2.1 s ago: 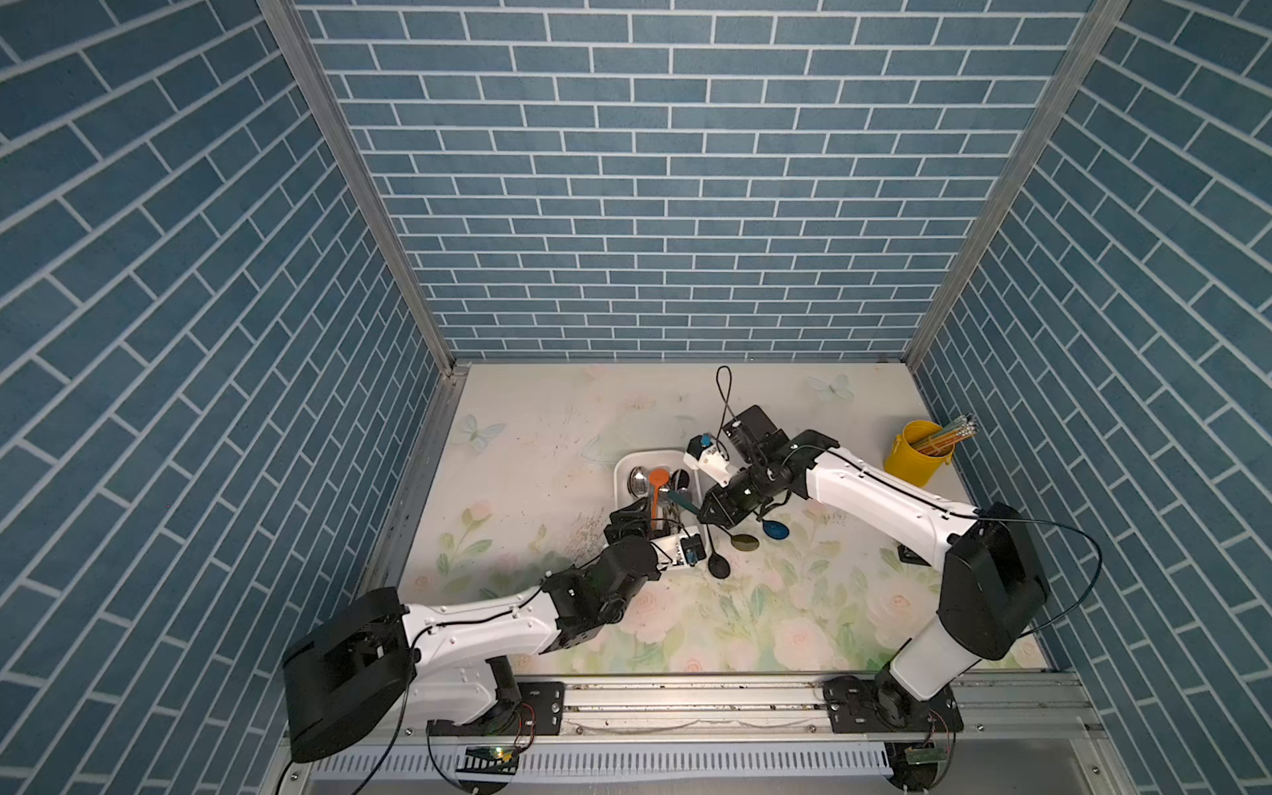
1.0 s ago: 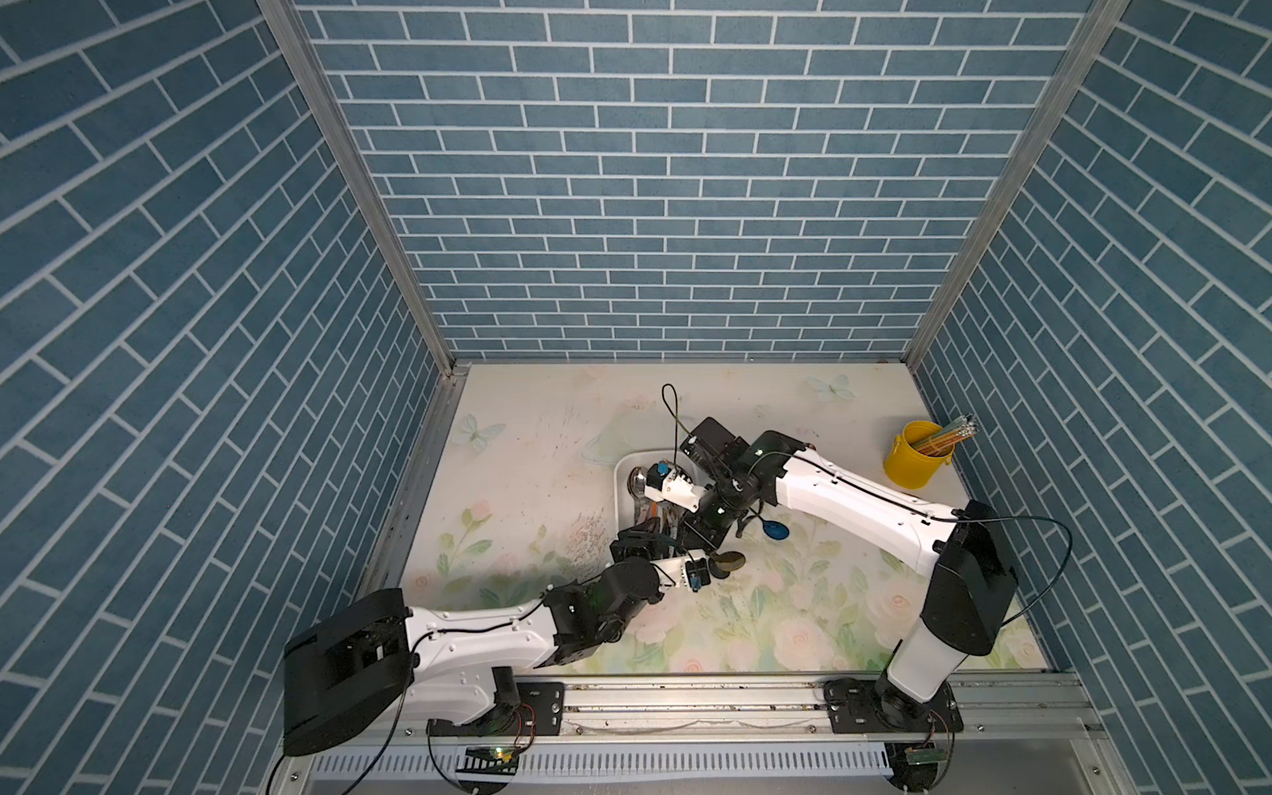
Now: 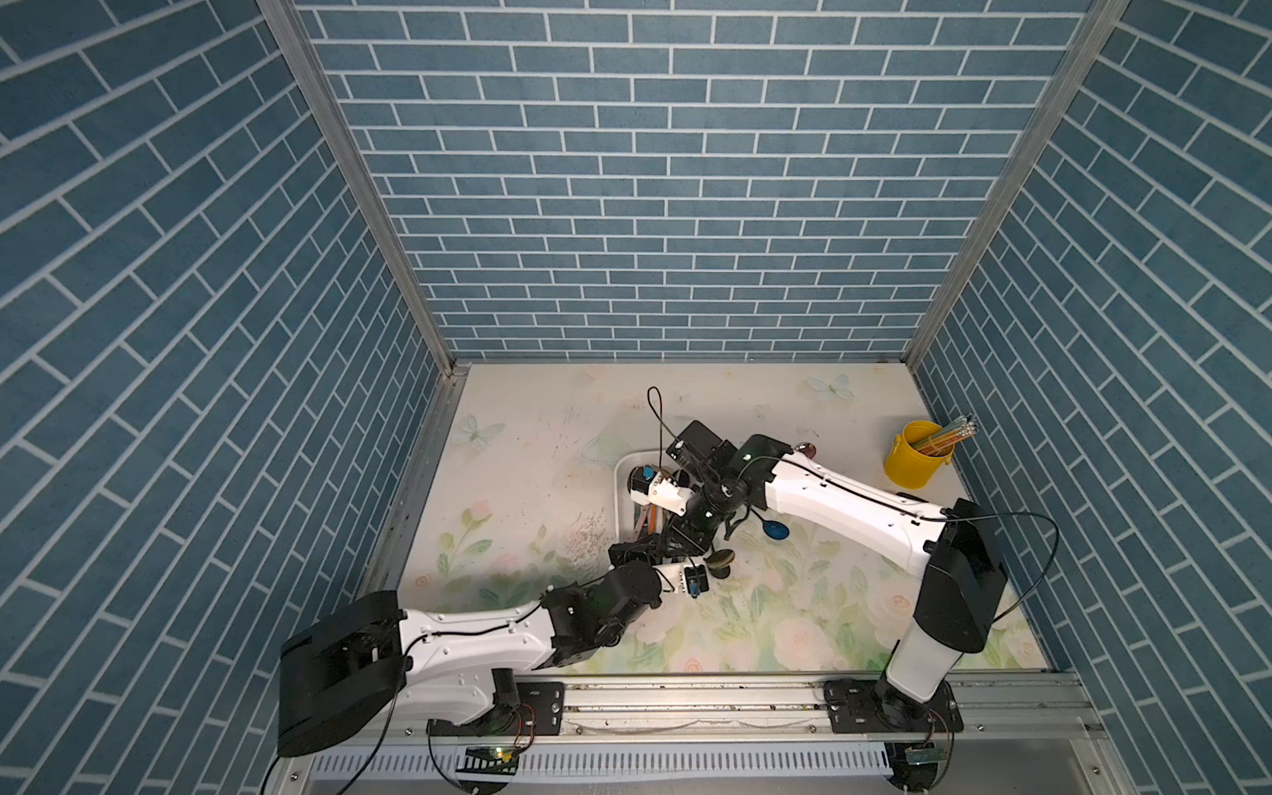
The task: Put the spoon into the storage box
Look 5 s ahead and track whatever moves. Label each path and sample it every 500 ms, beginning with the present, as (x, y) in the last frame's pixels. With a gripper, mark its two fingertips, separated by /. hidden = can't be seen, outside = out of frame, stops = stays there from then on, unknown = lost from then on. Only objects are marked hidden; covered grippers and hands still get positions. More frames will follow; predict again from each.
bronze spoon with teal handle: (686, 558) (685, 545) (675, 523) (664, 516) (659, 519) (654, 521) (645, 526) stops
robot's left gripper: (657, 537)/(659, 544) (663, 543)/(665, 551) (664, 526)/(669, 532) (655, 525)/(661, 528) (650, 534)/(657, 535) (644, 529)/(662, 533) (619, 513)/(643, 520) (598, 521)/(621, 528) (586, 505)/(612, 511) (566, 506)/(594, 510) (561, 512)/(589, 515)
robot's right gripper: (664, 553)/(671, 541) (740, 447)/(755, 444) (776, 455)/(793, 455) (776, 468)/(793, 470) (777, 474)/(793, 475) (772, 480)/(788, 482) (726, 481)/(742, 481) (719, 496)/(736, 496) stops

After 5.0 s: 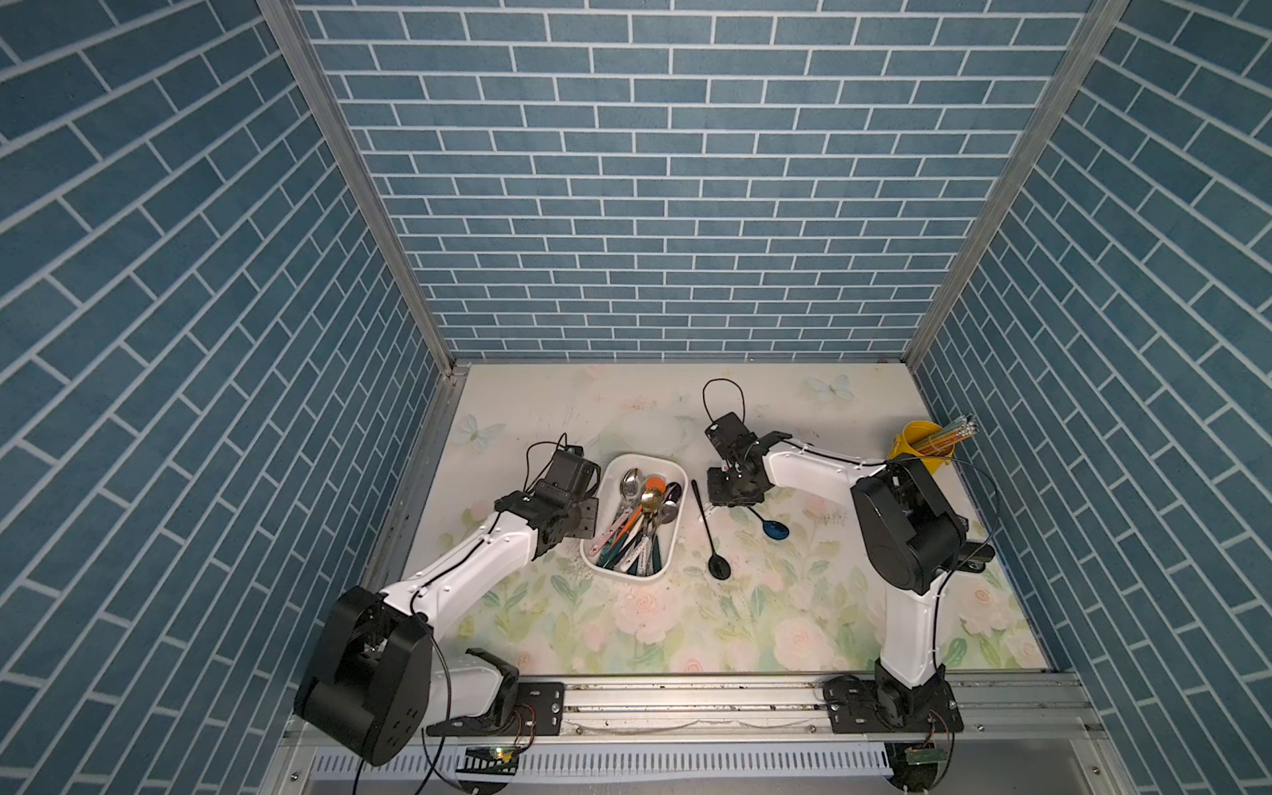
silver spoon with white handle: (737, 495) (729, 499) (727, 493) (724, 476) (704, 463) (683, 492) (666, 518) (666, 526) stops
robot's left gripper: (561, 511)/(589, 514) (569, 520)/(596, 522) (574, 518)/(601, 520) (572, 517)/(599, 518) (590, 518)/(612, 519) (609, 535)/(628, 534) (606, 530)/(627, 528) (593, 517)/(618, 517) (593, 503)/(620, 505) stops
robot's right gripper: (714, 499)/(729, 499) (724, 501)/(729, 501) (725, 499)/(729, 498) (723, 479)/(727, 478) (695, 461)/(699, 461) (669, 483)/(673, 482) (669, 521)/(673, 520) (665, 529)/(675, 527) (676, 491)/(691, 490) (771, 481)/(787, 485) (762, 459)/(778, 463)

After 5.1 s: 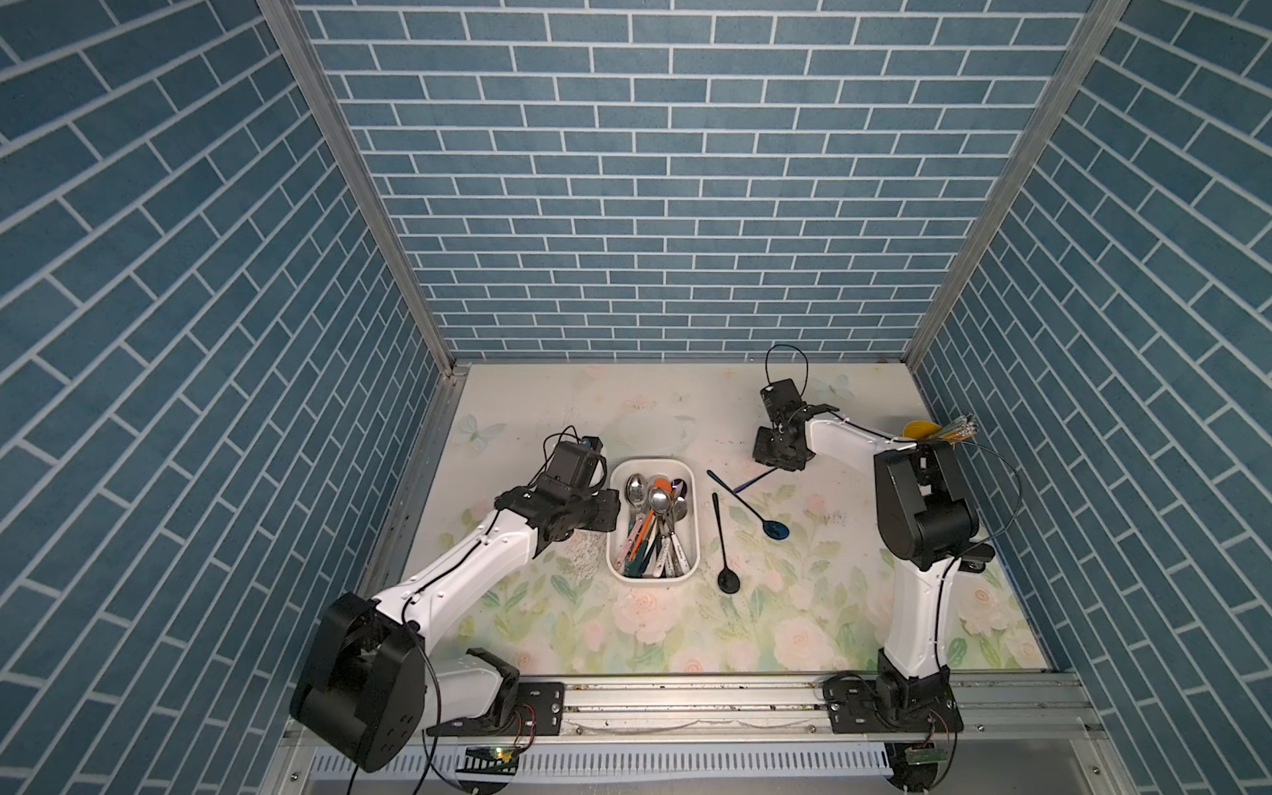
iridescent purple spoon: (771, 469) (774, 471) (777, 473) (775, 471) (774, 470) (777, 472) (770, 470) (725, 482) (680, 495) (672, 517) (668, 523)
robot's right gripper: (761, 457)/(776, 461) (766, 456)/(782, 459) (777, 458)/(794, 462) (774, 469)/(791, 473) (774, 465)/(783, 466) (776, 463)/(778, 463) (776, 448)/(778, 448) (721, 447)/(723, 446) (675, 490)/(677, 490) (667, 515)/(668, 515) (661, 516)/(663, 516)

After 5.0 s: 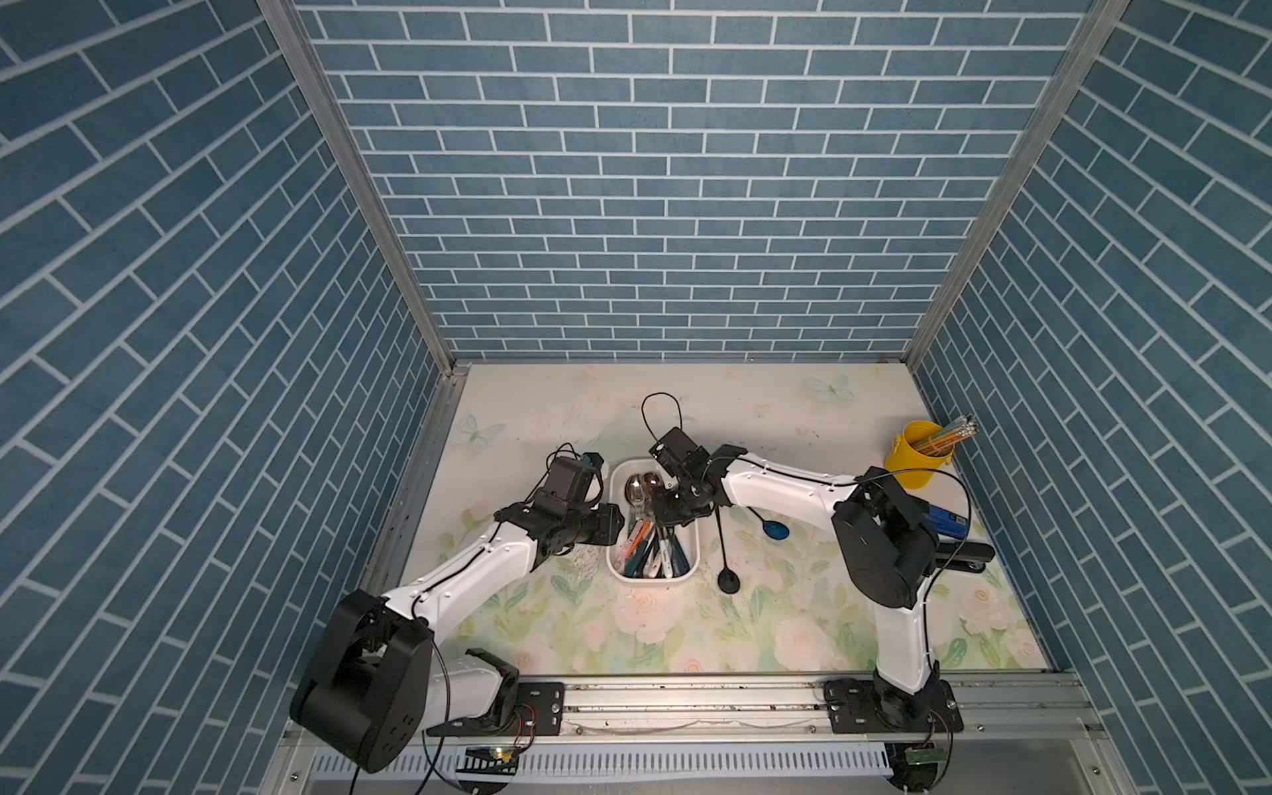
blue spoon: (751, 507) (751, 507) (751, 507) (751, 507) (747, 508) (738, 513) (720, 524) (703, 534) (683, 549) (670, 558) (669, 561)
robot's left gripper: (602, 521)/(624, 522) (597, 521)/(620, 523) (598, 511)/(622, 514) (597, 510)/(621, 513) (597, 510)/(621, 514) (614, 493)/(638, 504) (662, 496)/(682, 526) (653, 526)/(660, 560) (646, 521)/(653, 555) (648, 528)/(652, 555) (649, 542)/(649, 546)
robot's right gripper: (661, 516)/(663, 516) (656, 499)/(668, 496) (733, 483)/(745, 478) (744, 511)/(754, 505) (744, 512)/(745, 511) (749, 512)/(750, 511) (726, 499)/(727, 498) (696, 531)/(697, 530) (677, 549)/(677, 547) (667, 563)/(667, 561) (664, 563)/(664, 562)

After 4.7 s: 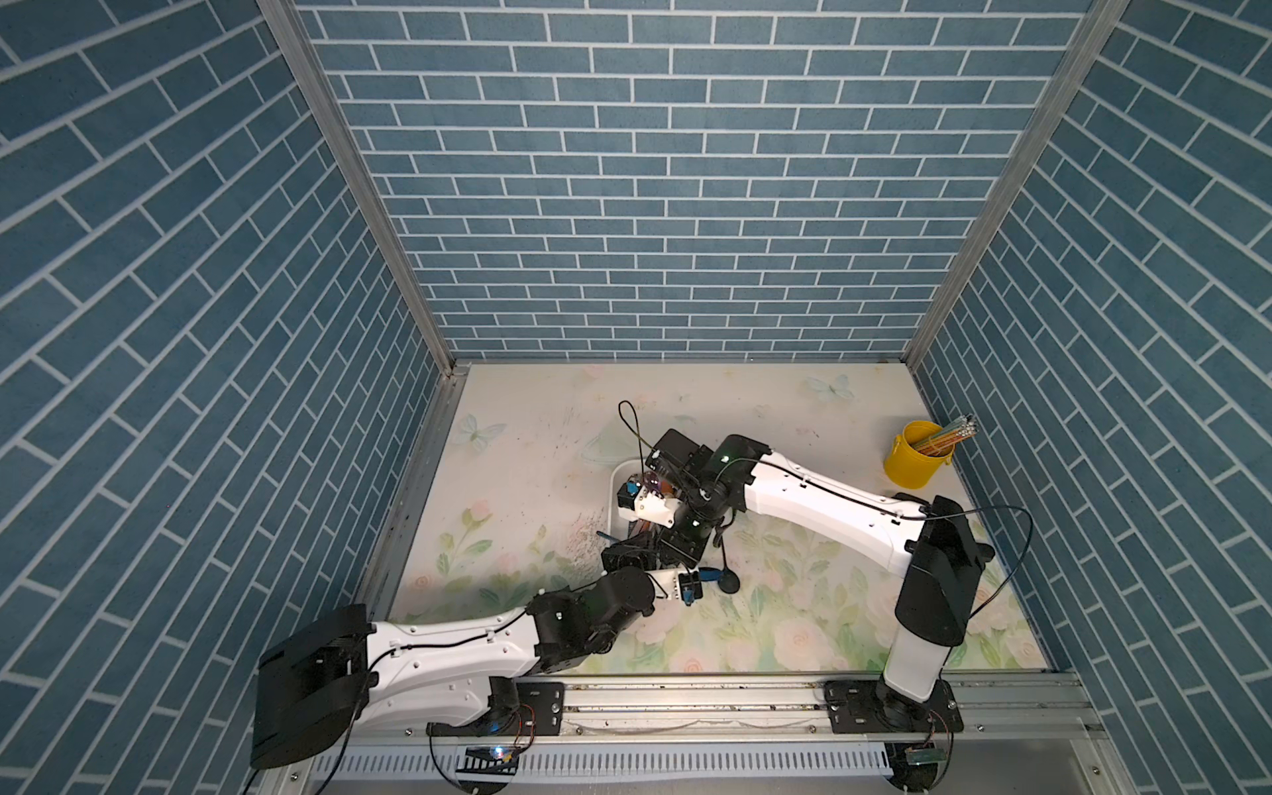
blue spoon: (668, 558) (670, 563) (673, 568) (688, 578) (677, 542) (659, 514) stops
black spoon: (723, 547) (723, 547) (723, 547) (723, 547) (723, 547) (724, 548) (725, 549) (726, 545) (729, 530) (731, 516) (715, 526)
robot's left gripper: (649, 534)/(652, 551) (648, 545)/(648, 547) (648, 546)/(648, 548) (665, 561)/(666, 563) (662, 543)/(664, 544) (654, 527)/(655, 528) (649, 532)/(651, 533) (642, 532)/(651, 534) (629, 504)/(643, 509) (619, 496)/(632, 506) (641, 508)/(653, 530)
robot's right gripper: (664, 562)/(665, 560) (662, 563)/(663, 561) (656, 558)/(663, 545) (674, 456)/(688, 450) (744, 476)/(760, 476) (713, 522)/(728, 519) (718, 539)/(733, 536) (720, 542)/(730, 540) (720, 539)/(722, 539) (729, 517)/(731, 516) (709, 501)/(711, 500)

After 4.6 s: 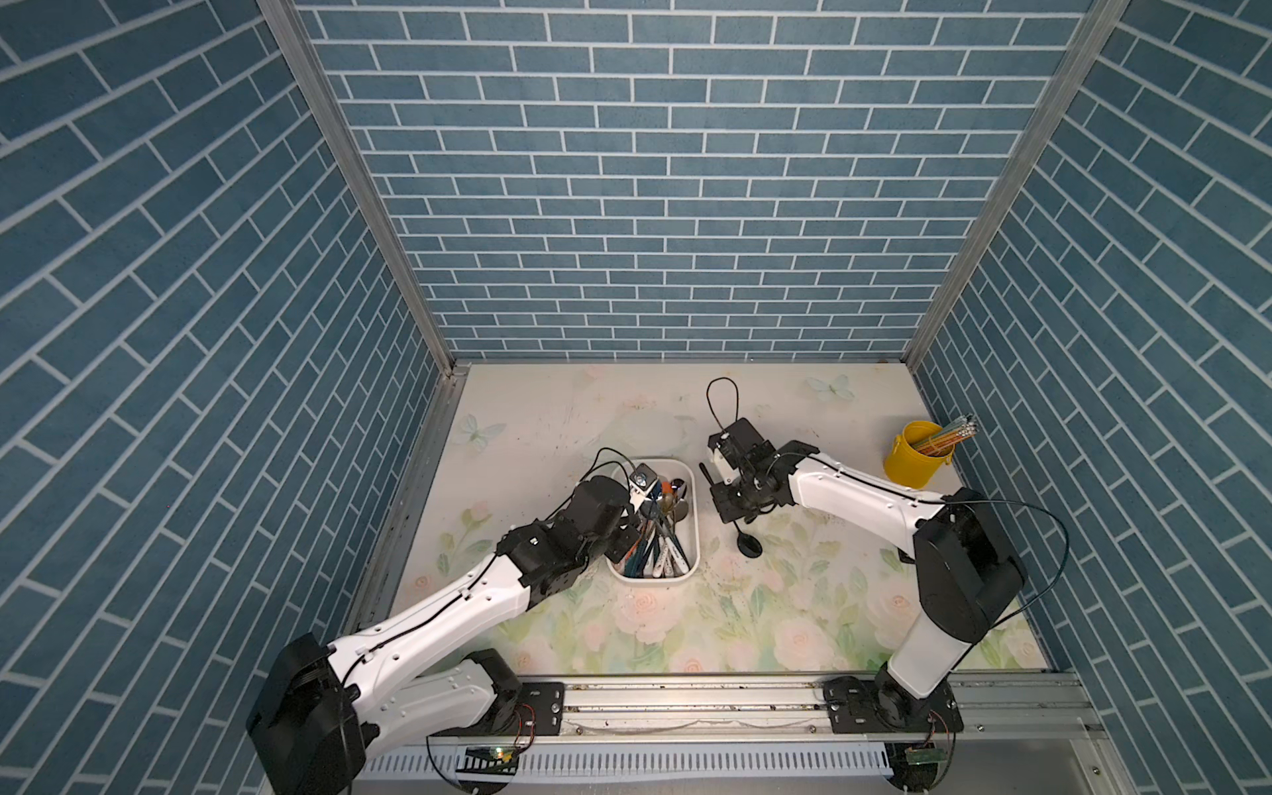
black spoon: (731, 513) (711, 530) (690, 547) (671, 560) (666, 566) (664, 570) (682, 566) (680, 527) (663, 508) stops
robot's left gripper: (621, 501)/(635, 513) (643, 510)/(655, 535) (634, 516)/(643, 553) (636, 519)/(645, 557) (640, 539)/(642, 550) (638, 548)/(638, 550) (656, 547)/(657, 549) (661, 533)/(663, 535) stops
robot's right gripper: (723, 506)/(725, 506) (699, 504)/(701, 503) (677, 540)/(678, 539) (655, 556)/(656, 554) (649, 570)/(650, 568) (647, 568)/(655, 555) (690, 487)/(704, 482) (733, 473)/(749, 471) (742, 475)/(758, 474) stops

